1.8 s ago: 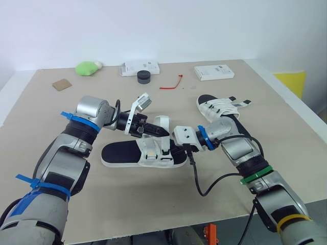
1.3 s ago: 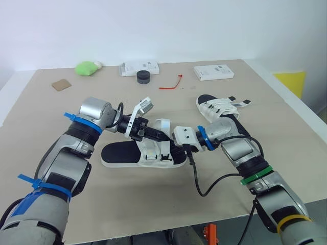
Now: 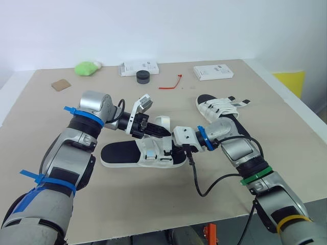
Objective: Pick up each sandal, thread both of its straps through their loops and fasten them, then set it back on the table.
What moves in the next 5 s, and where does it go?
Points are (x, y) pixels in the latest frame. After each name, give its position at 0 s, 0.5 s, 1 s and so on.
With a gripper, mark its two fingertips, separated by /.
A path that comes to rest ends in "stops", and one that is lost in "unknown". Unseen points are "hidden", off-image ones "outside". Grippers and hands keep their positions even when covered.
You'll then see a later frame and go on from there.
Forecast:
left gripper: (171, 134)/(171, 135) (170, 140)/(170, 141) (168, 144)/(168, 146) (164, 149)/(163, 150) (172, 149)/(171, 150) (170, 159)/(170, 160) (170, 159)/(169, 160) (168, 158)/(170, 168) (162, 160)/(164, 180) (152, 168)/(150, 194) (152, 172)/(154, 197)

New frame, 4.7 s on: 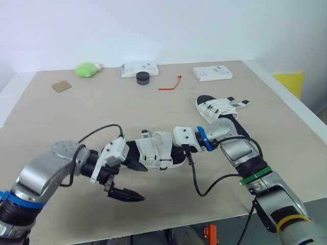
left gripper: (148, 170)/(145, 199) (154, 170)/(159, 192) (158, 165)/(166, 185) (161, 162)/(170, 182) (163, 167)/(168, 178) (163, 167)/(164, 169) (165, 147)/(166, 147) (168, 131)/(169, 129) (166, 135)/(169, 131) (163, 138)/(171, 129) (160, 129)/(170, 120)

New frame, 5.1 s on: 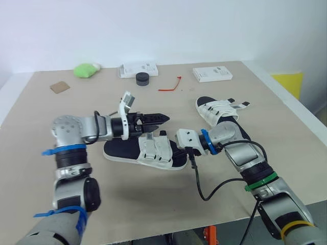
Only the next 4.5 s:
white and black strap sandal: (147, 151) (148, 148) (157, 148) (161, 147) (163, 146) (157, 142) (120, 132) (102, 125) (110, 125) (111, 125)
left gripper: (159, 127)/(170, 118) (142, 139)/(143, 157) (140, 149)/(146, 170) (148, 151)/(153, 167) (157, 151)/(161, 159) (158, 148)/(161, 150) (124, 132)/(128, 133) (107, 122)/(120, 125) (111, 124)/(133, 133) (109, 127)/(127, 140)
right gripper: (167, 153)/(167, 155) (169, 150)/(169, 152) (195, 136)/(195, 138) (204, 134)/(204, 136) (209, 136)/(209, 138) (212, 136)/(211, 138) (205, 133)/(204, 135) (202, 133)/(201, 135) (204, 134)/(203, 136) (205, 134)/(205, 136)

